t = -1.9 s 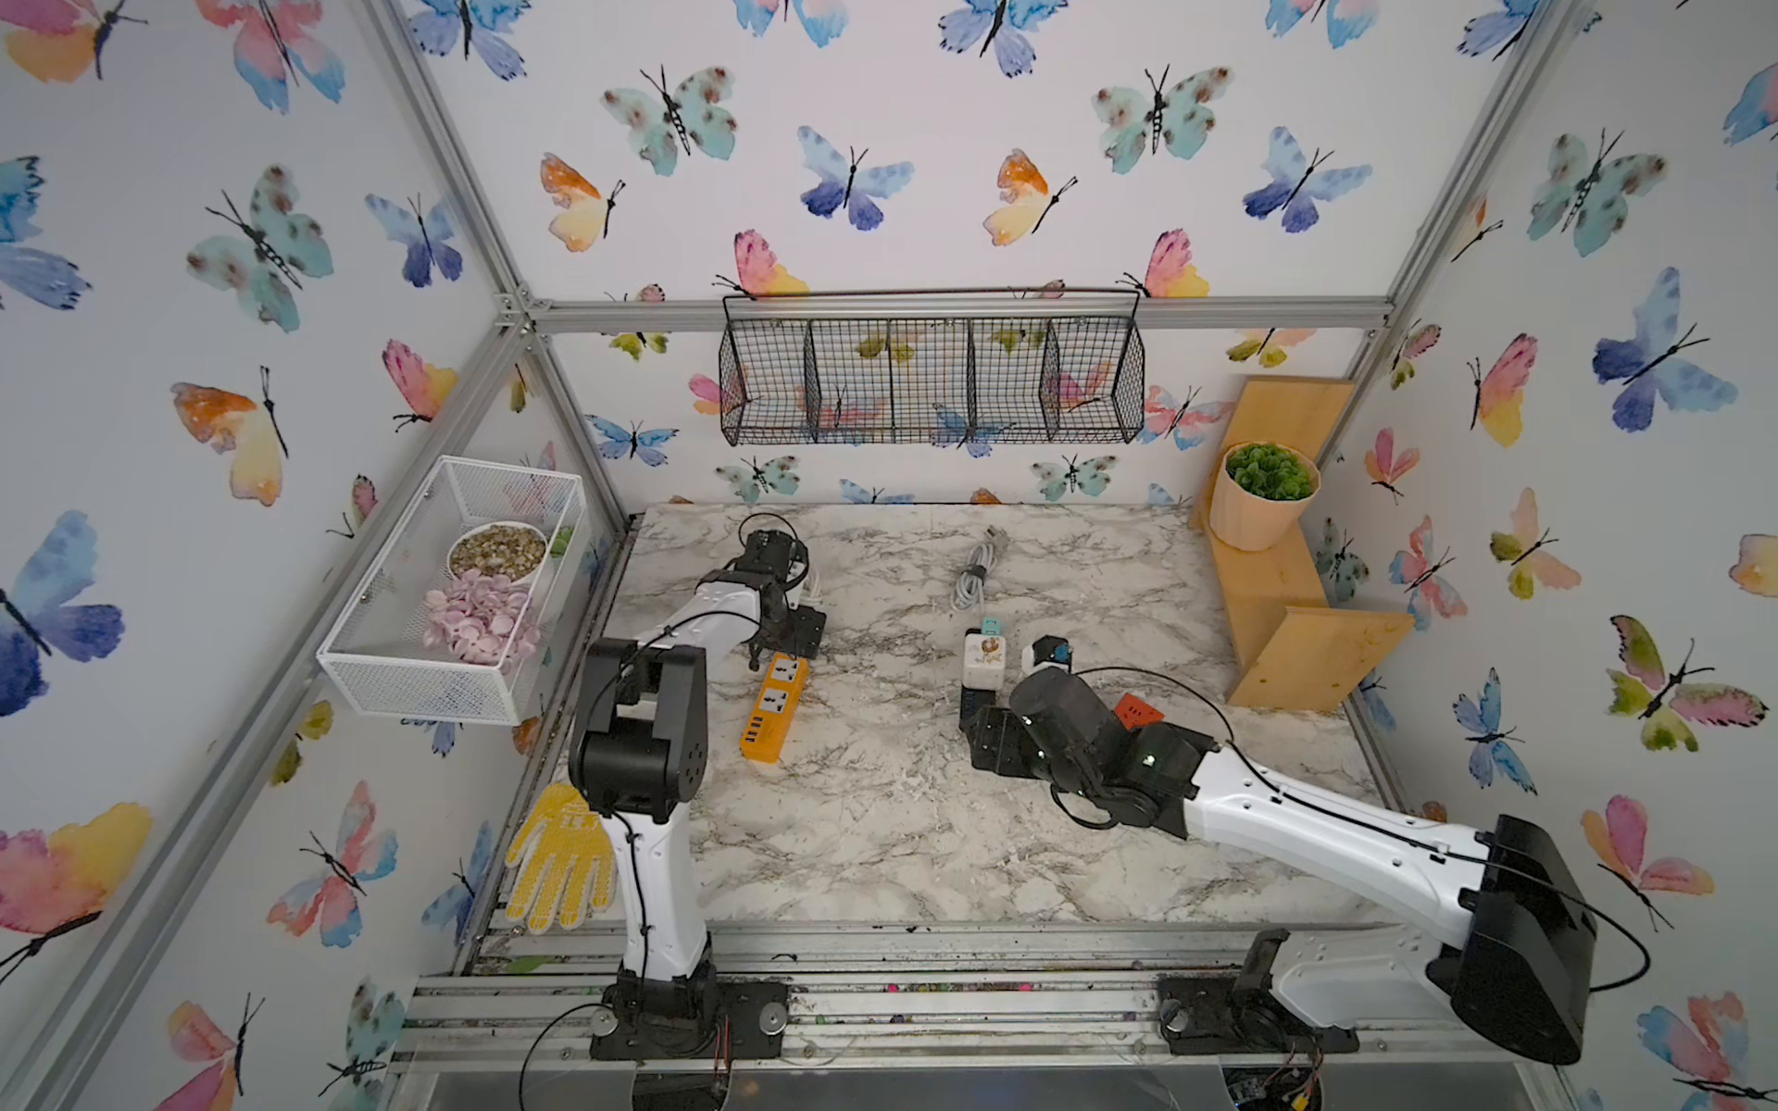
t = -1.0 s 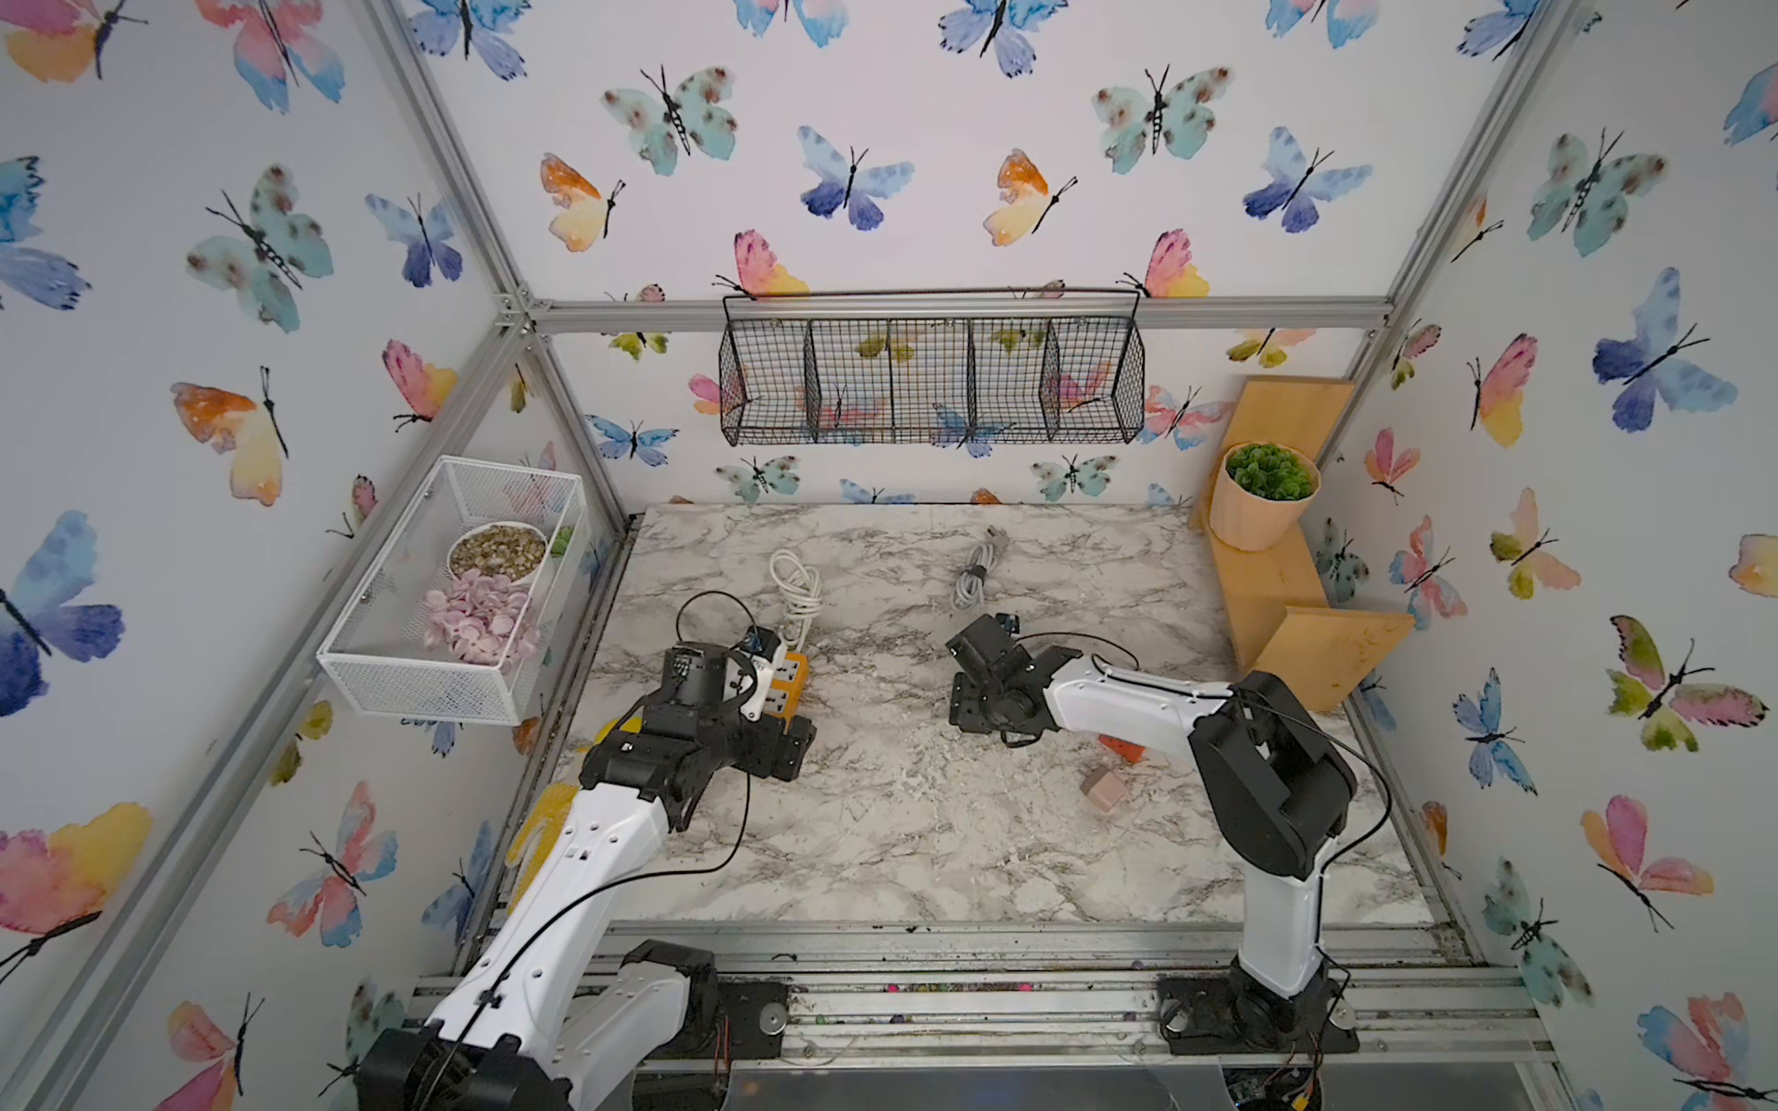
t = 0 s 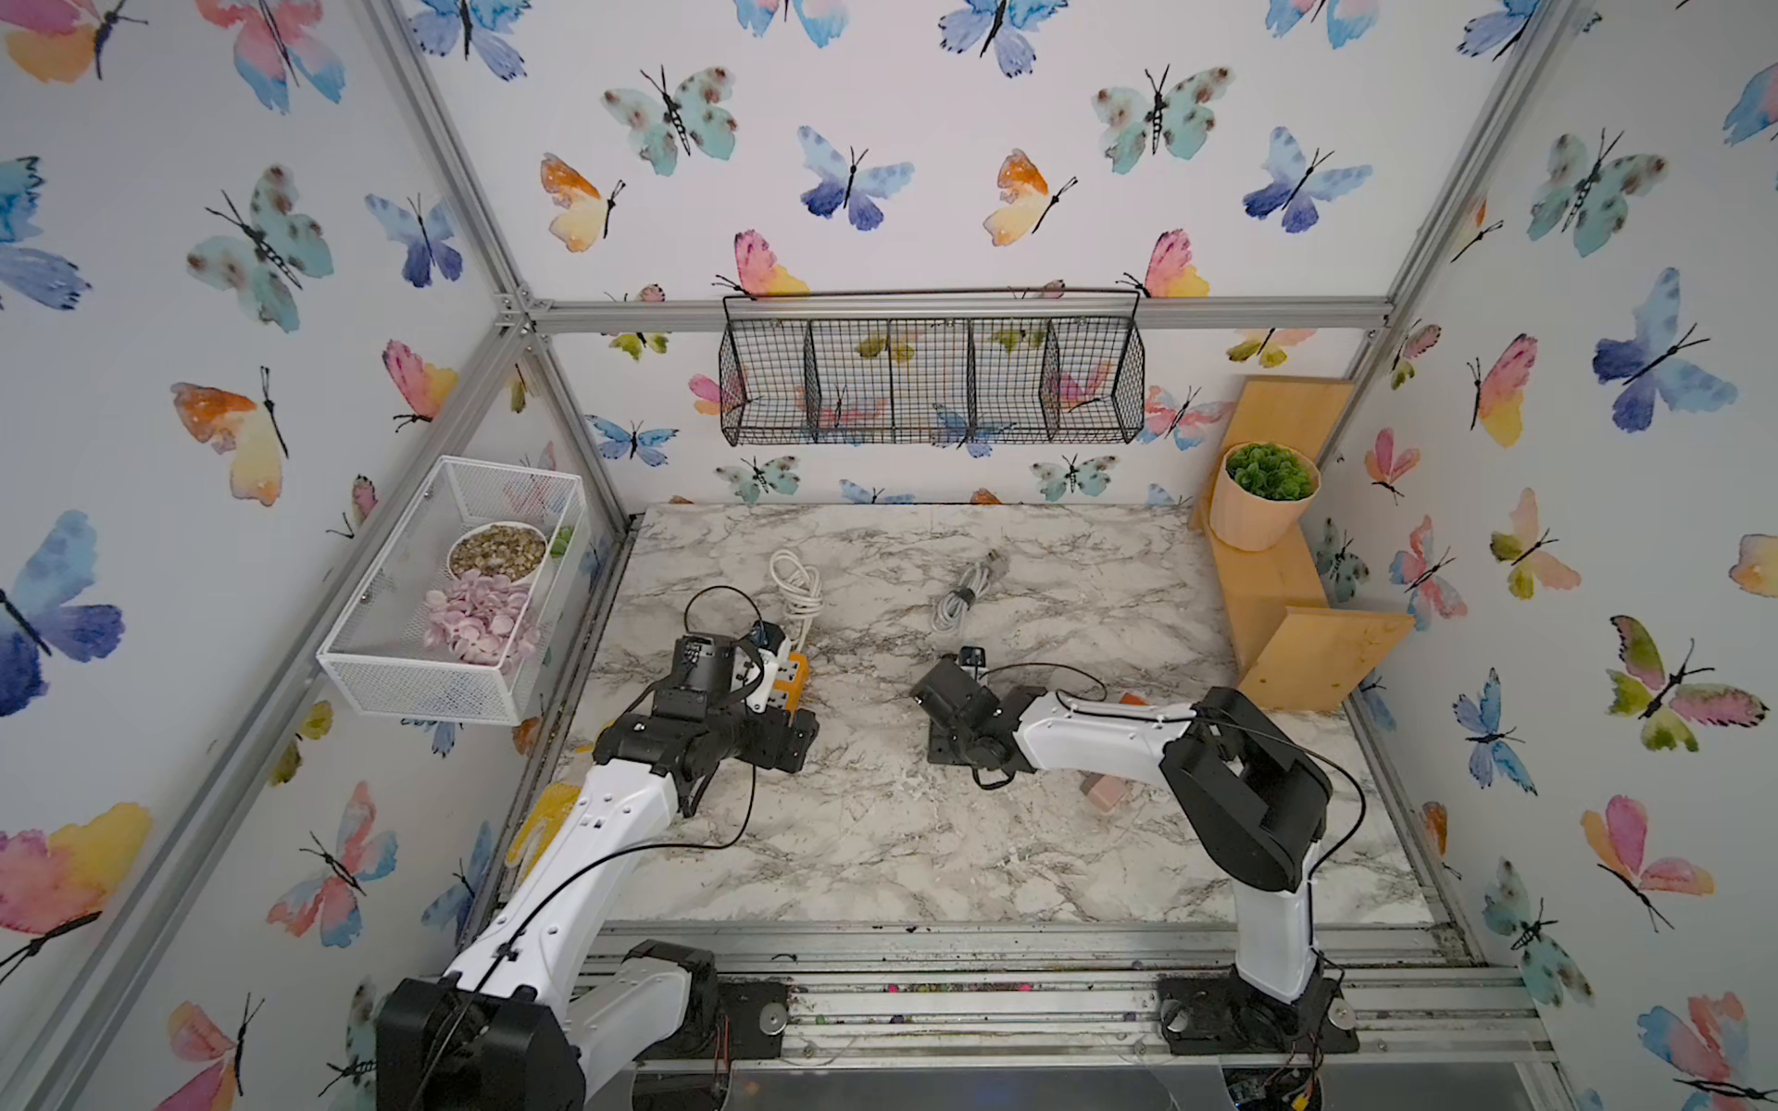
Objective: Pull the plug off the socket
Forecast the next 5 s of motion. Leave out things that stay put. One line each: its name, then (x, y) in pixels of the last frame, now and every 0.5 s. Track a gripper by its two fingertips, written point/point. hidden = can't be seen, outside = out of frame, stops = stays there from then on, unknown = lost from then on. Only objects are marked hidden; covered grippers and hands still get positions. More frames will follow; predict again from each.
black power strip with plugs: (950, 714) (940, 739) (930, 764) (920, 789) stops
left gripper: (814, 736)/(797, 769) (815, 737)/(798, 770) (816, 738)/(799, 771) (817, 739)/(800, 772) (813, 743)/(795, 775) (812, 780)/(785, 808) (861, 877)/(829, 891) (887, 900)/(862, 918) (917, 894)/(897, 920) (924, 880)/(909, 908) (923, 878)/(909, 905)
right gripper: (933, 728)/(936, 758) (924, 730)/(929, 765) (915, 733)/(921, 771) (906, 736)/(914, 778) (885, 741)/(895, 782) stops

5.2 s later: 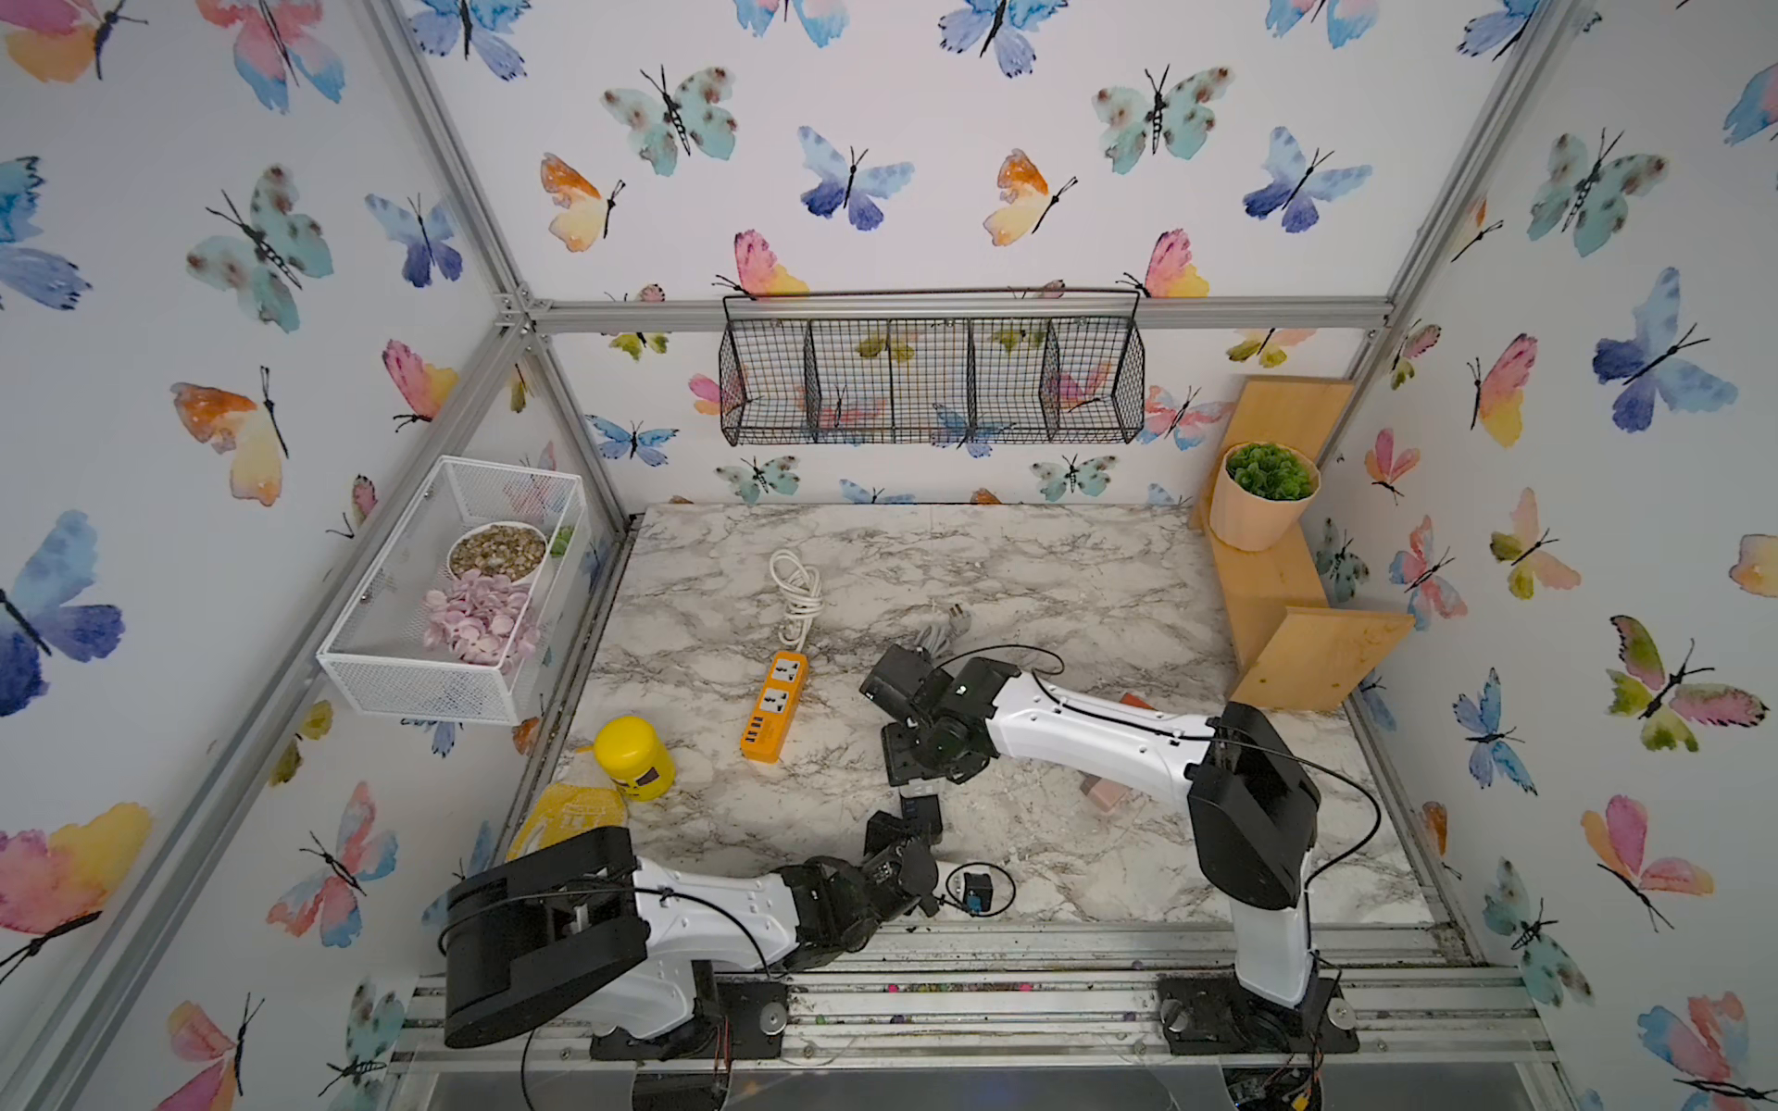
left gripper: (922, 878)/(908, 905) (922, 878)/(908, 905) (920, 878)/(906, 905) (920, 890)/(904, 919) (916, 903)/(898, 932) (894, 922)/(875, 948) (867, 924)/(841, 940) (855, 907)/(823, 921) (846, 877)/(812, 897) (836, 814)/(796, 849) (858, 794)/(802, 848)
right gripper: (892, 747)/(897, 783) (888, 748)/(895, 784) (886, 750)/(895, 786) (886, 736)/(895, 774) (885, 734)/(893, 773) (880, 741)/(888, 780) (881, 746)/(890, 783) (895, 750)/(904, 787) (911, 752)/(920, 792) (912, 733)/(922, 773) (910, 663)/(926, 697)

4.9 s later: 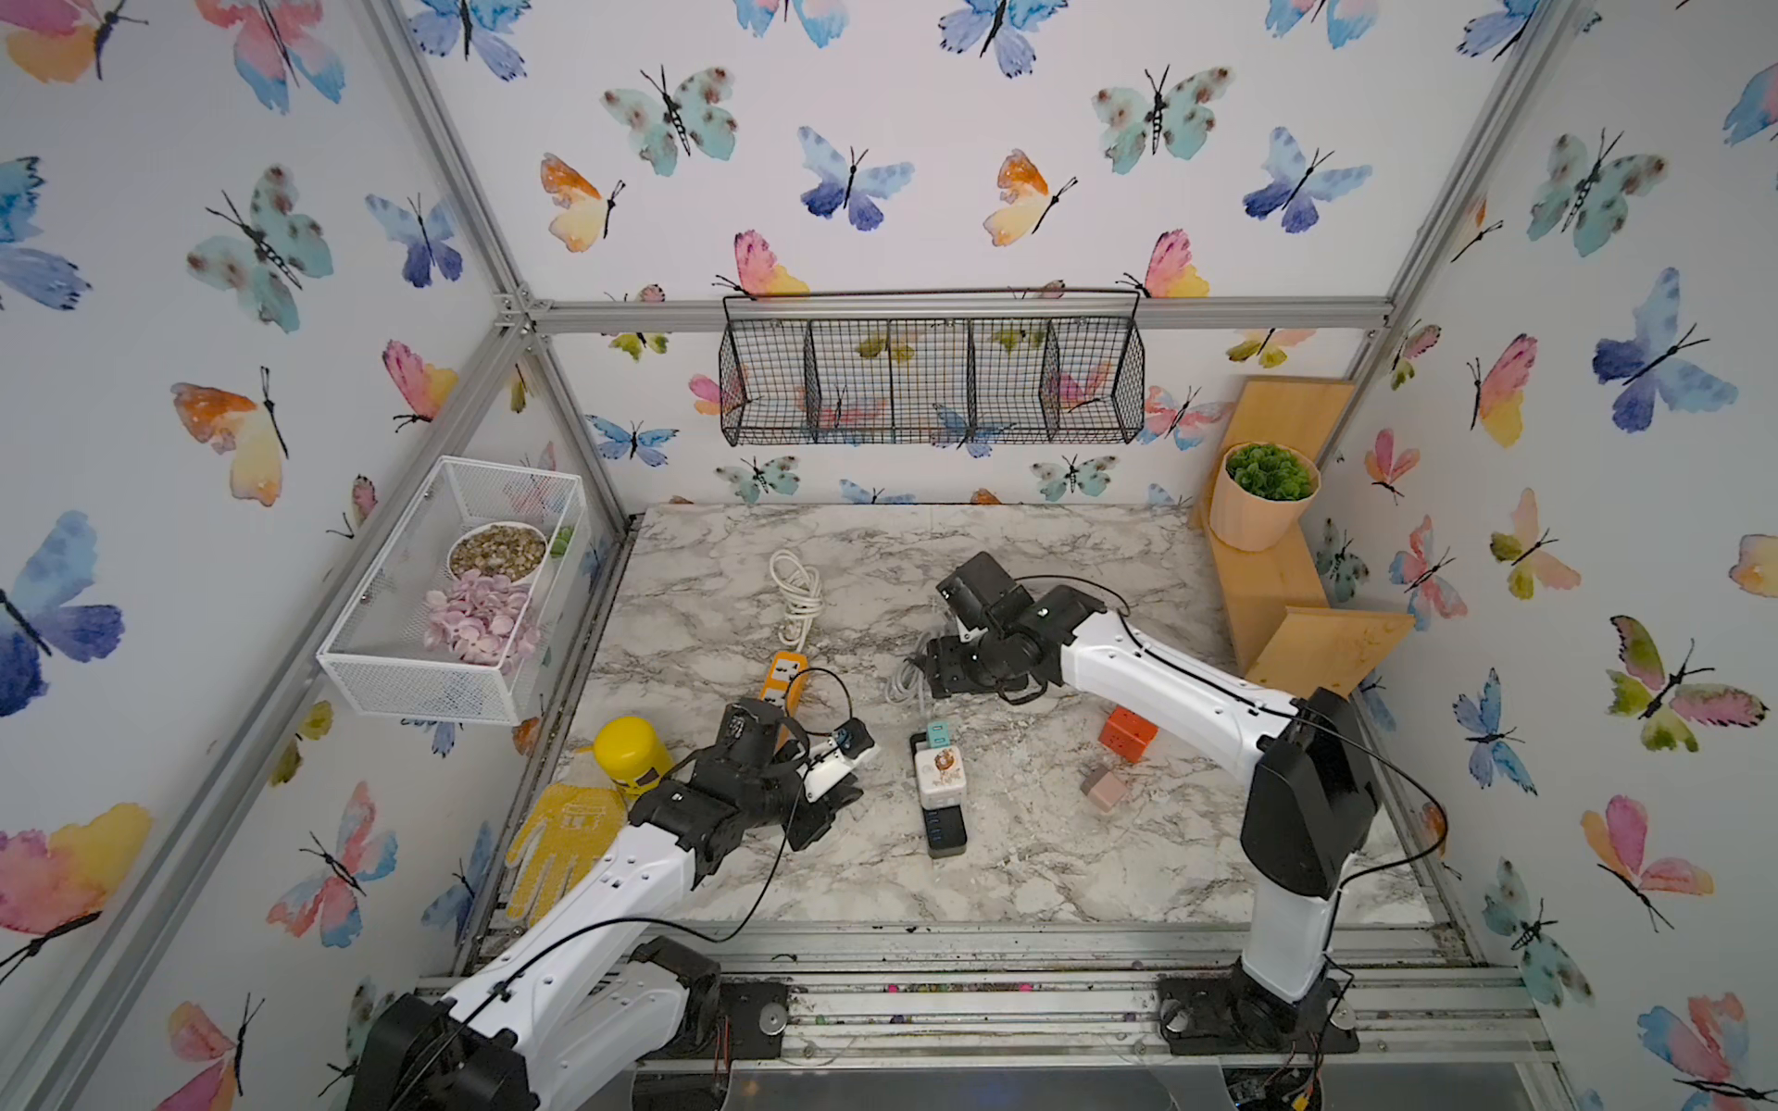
left gripper: (858, 794)/(803, 847) (858, 794)/(801, 852) (865, 790)/(809, 835) (878, 857)/(838, 886) (903, 893)/(876, 914) (933, 867)/(908, 894) (944, 861)/(922, 892) stops
right gripper: (914, 664)/(931, 697) (896, 662)/(905, 695) (912, 708)/(920, 745) (906, 710)/(914, 749) (900, 705)/(908, 744) (904, 709)/(912, 748) stops

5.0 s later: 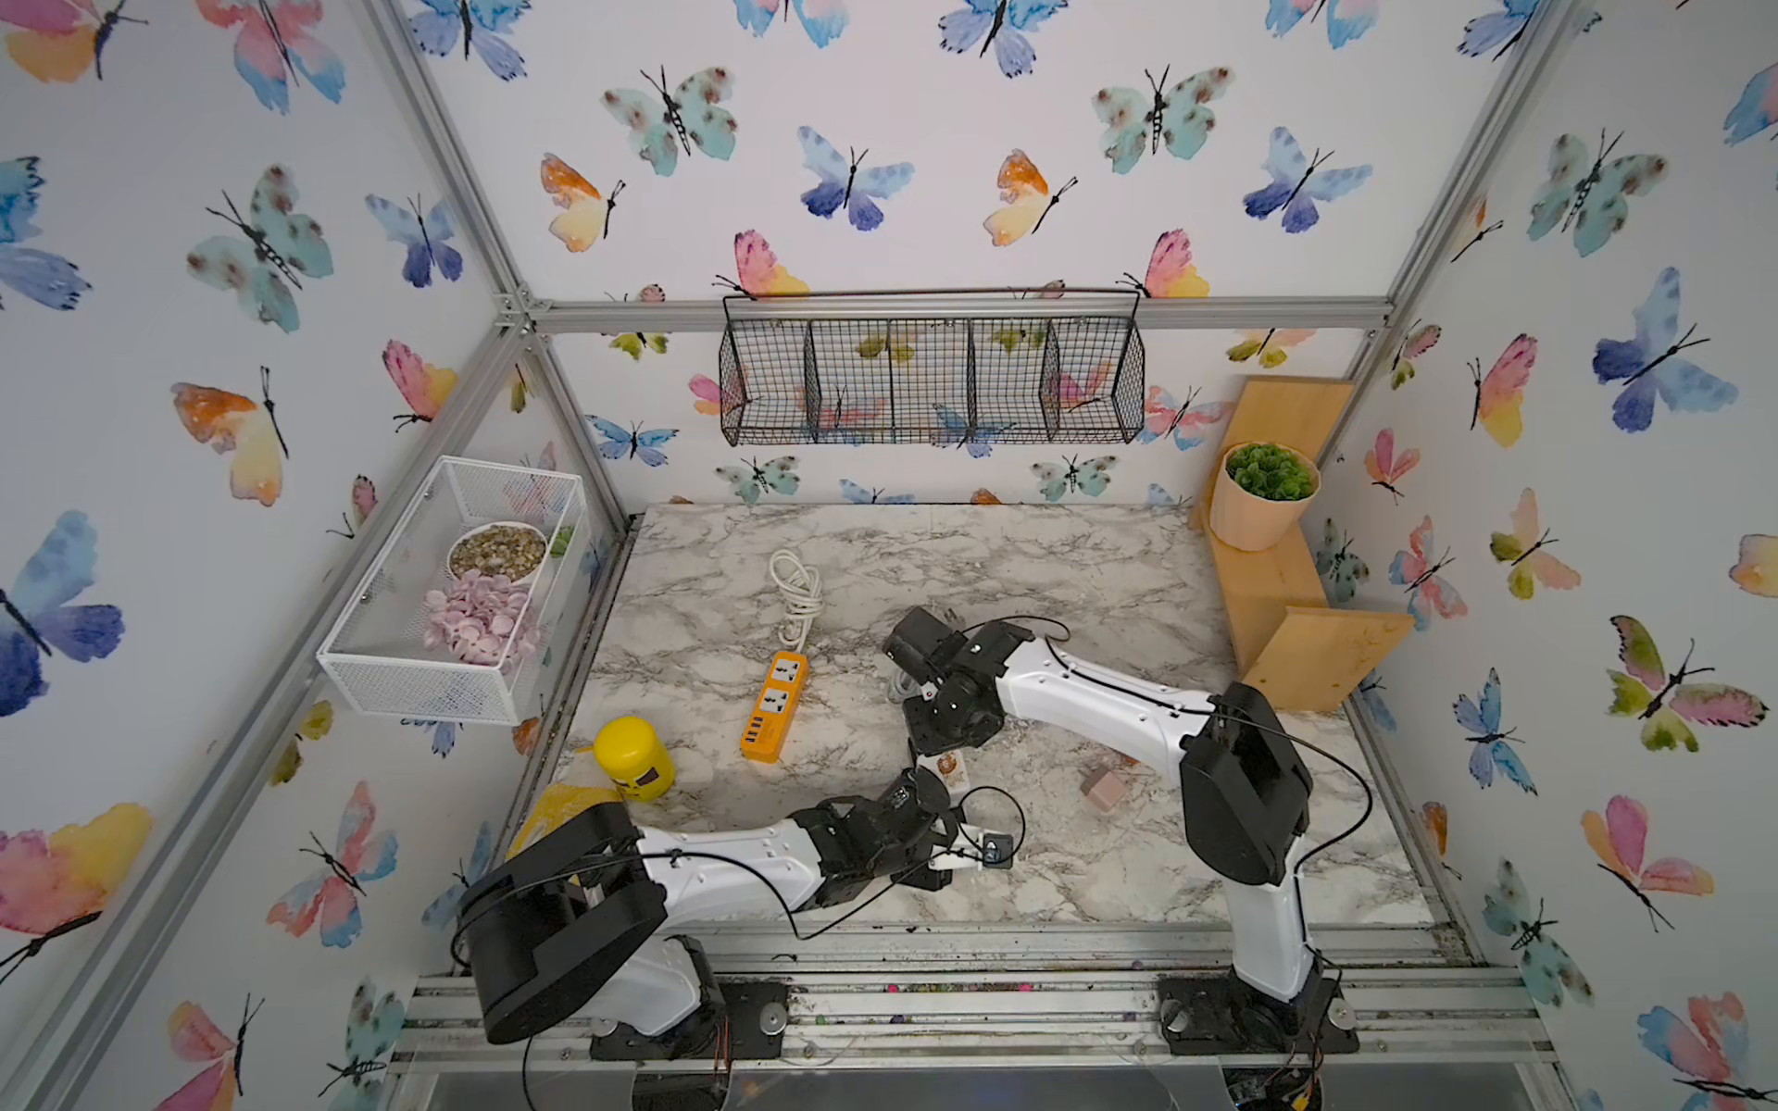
left gripper: (953, 861)/(928, 889) (956, 864)/(933, 894) (956, 867)/(933, 897) (953, 867)/(925, 892) (953, 867)/(925, 892) (951, 862)/(921, 885) (950, 862)/(916, 882) (916, 835)/(890, 856) (831, 764)/(836, 794) stops
right gripper: (908, 719)/(920, 753) (914, 719)/(925, 753) (914, 719)/(925, 753) (908, 719)/(920, 753) (906, 719)/(917, 750) (908, 708)/(919, 741) (911, 704)/(925, 739) (914, 703)/(927, 740) (920, 725)/(933, 764) (892, 758)/(908, 800) (901, 762)/(921, 803)

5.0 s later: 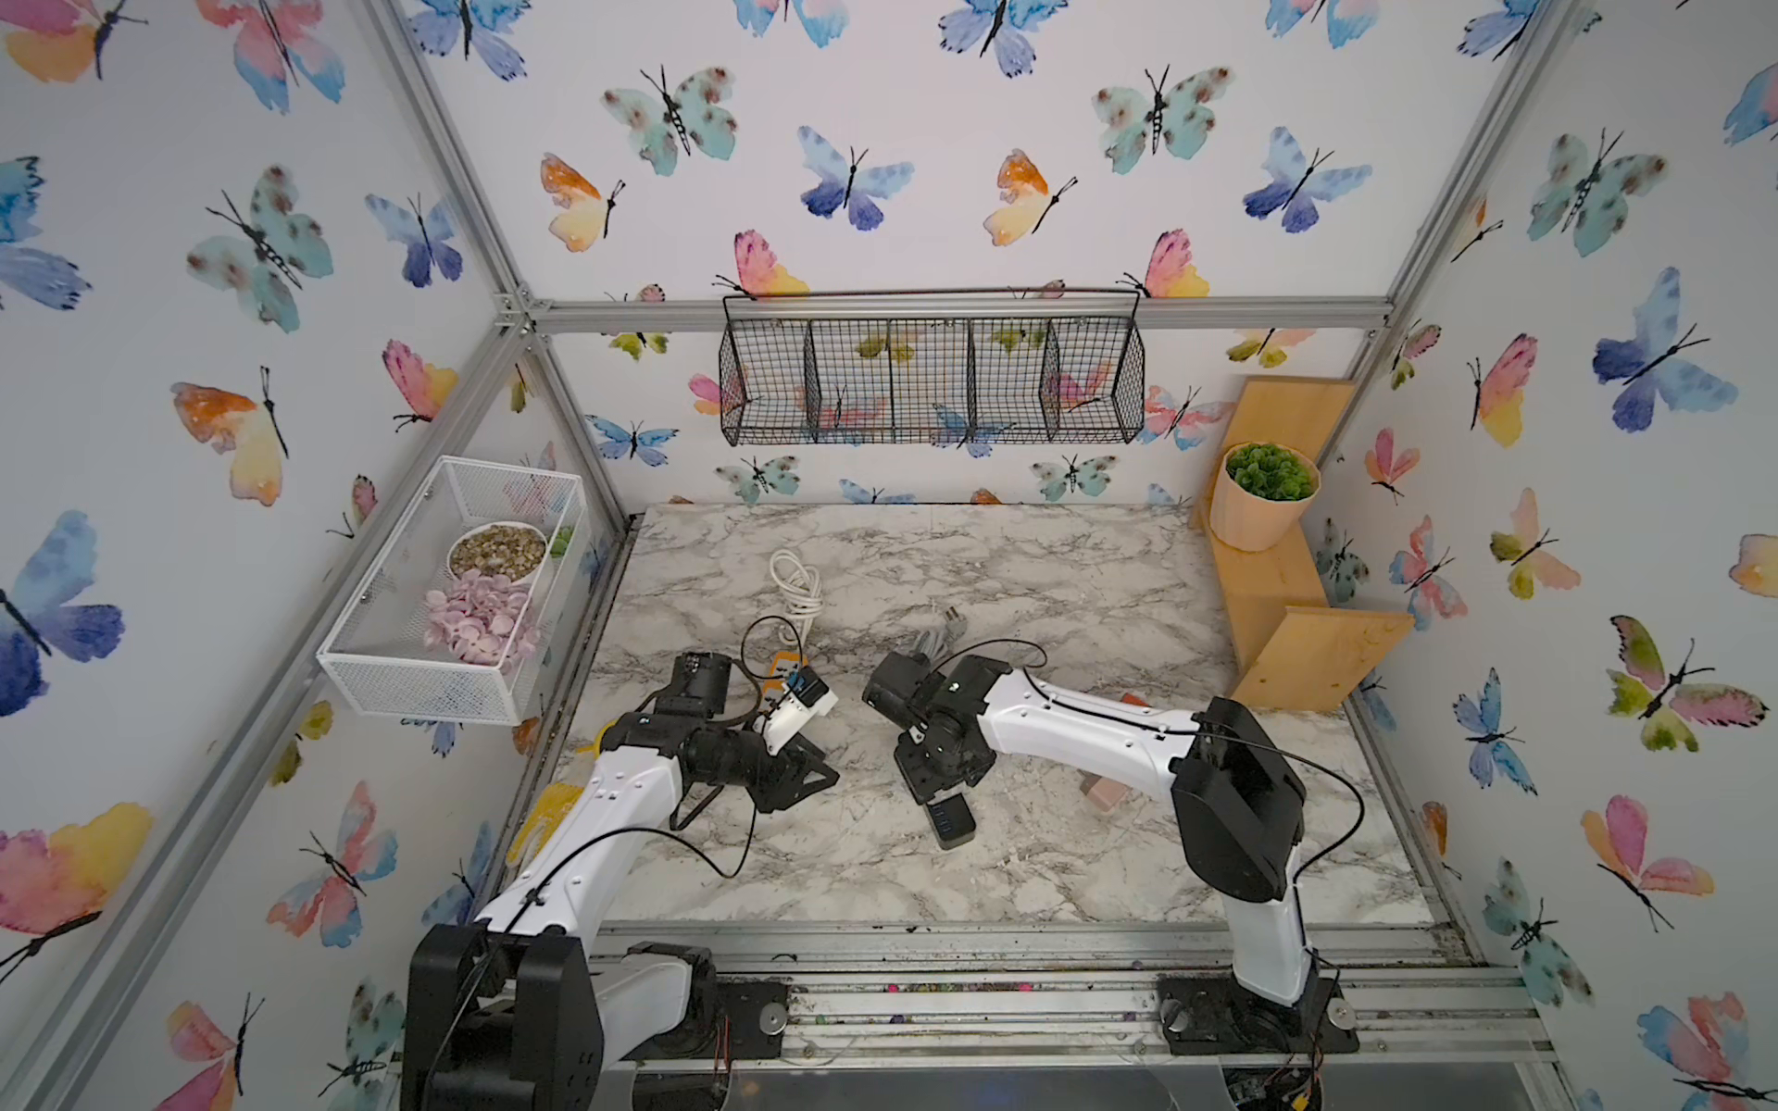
black power strip with plugs: (933, 789) (939, 803) (933, 828) stops
left gripper: (825, 755)/(839, 780) (825, 753)/(842, 786) (847, 800)/(864, 814) (853, 779)/(869, 796) (856, 770)/(875, 789) (867, 771)/(883, 789) (878, 773)/(893, 790) (878, 775)/(894, 794) (896, 799)/(900, 821) (900, 783)/(892, 803) (904, 773)/(887, 792)
right gripper: (900, 761)/(920, 803) (914, 775)/(939, 811) (917, 800)/(942, 836) (930, 821)/(957, 859) (938, 884)/(974, 928) (943, 887)/(977, 930) (944, 884)/(976, 926) stops

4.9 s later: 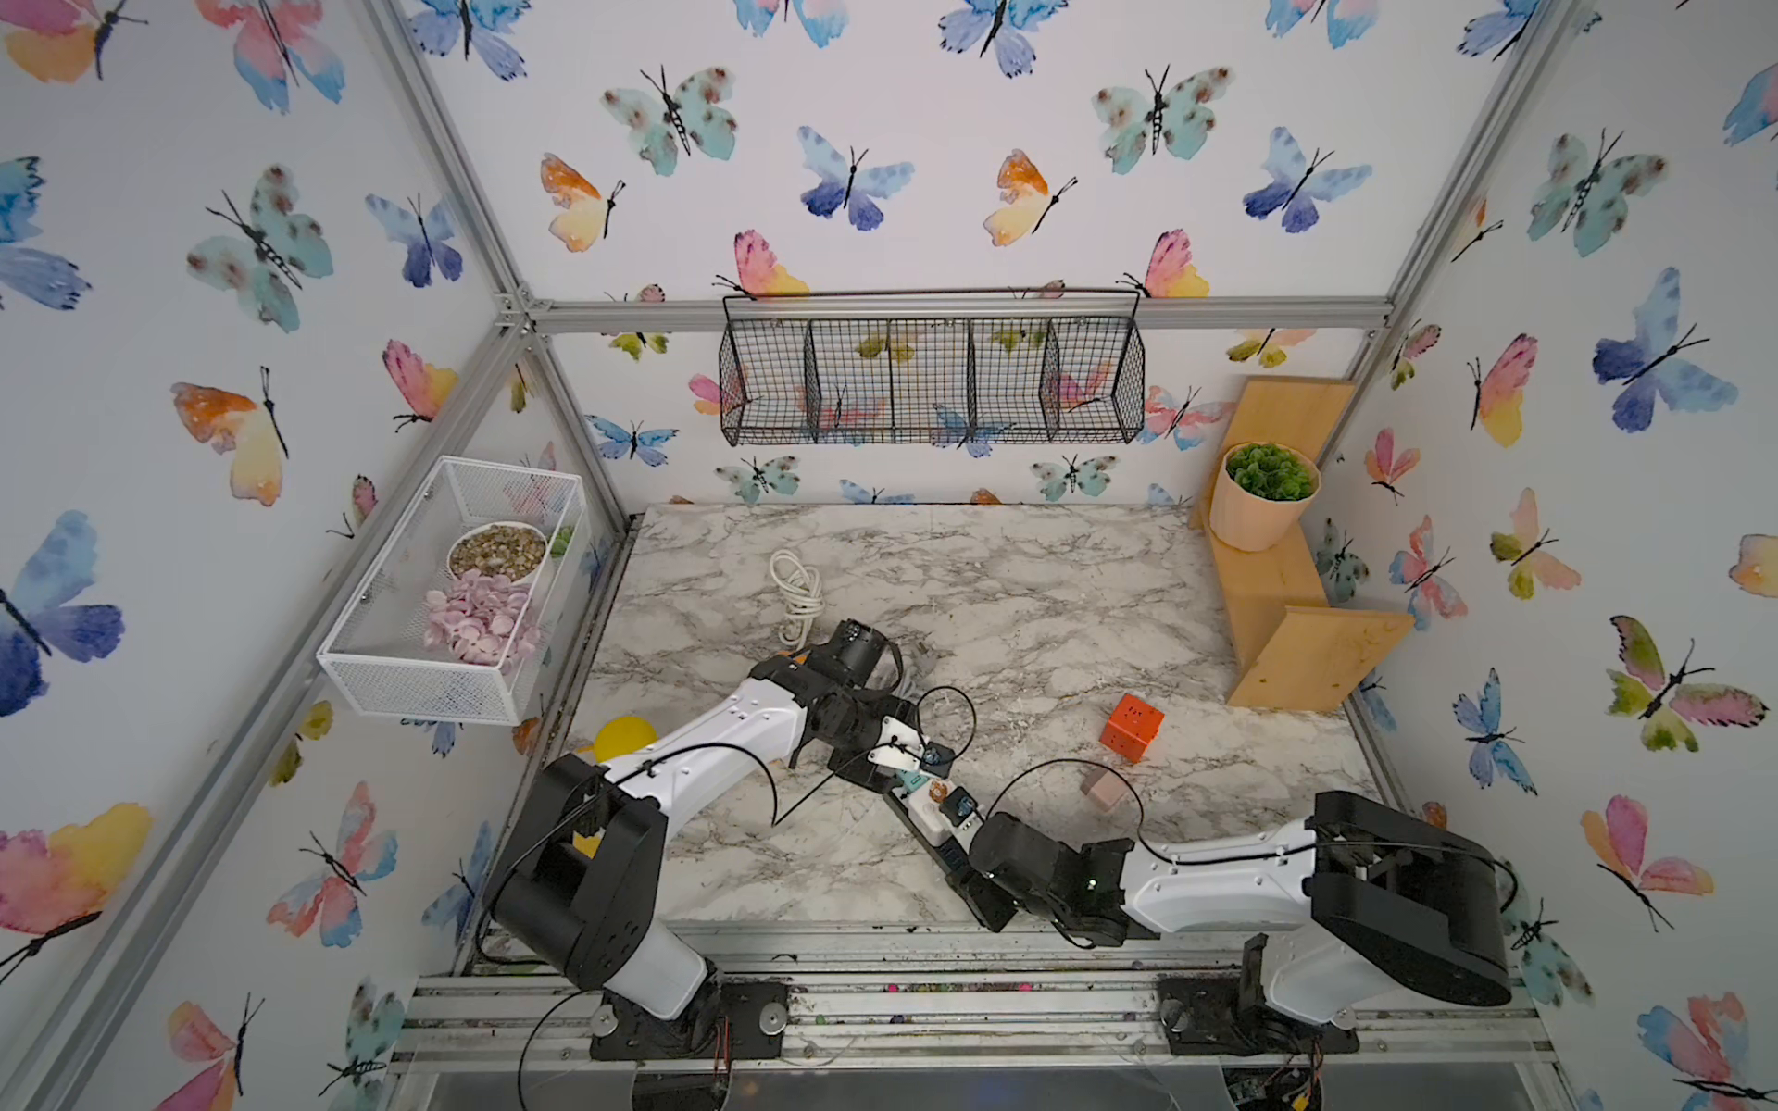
black power strip with plugs: (933, 830) (933, 830) (933, 830) (932, 830) (928, 829) (921, 824) (914, 819) (907, 815) stops
left gripper: (903, 772)/(886, 792) (911, 778)/(895, 797) (911, 778)/(895, 797) (910, 778)/(893, 797) (905, 774)/(887, 793) (896, 765)/(876, 785) (886, 758)/(867, 778) (877, 751)/(858, 771) stops
right gripper: (953, 878)/(989, 922) (953, 878)/(989, 922) (950, 878)/(986, 922) (948, 878)/(984, 922) (942, 877)/(977, 920) (935, 874)/(968, 916) (927, 869)/(960, 912) (918, 865)/(952, 909) stops

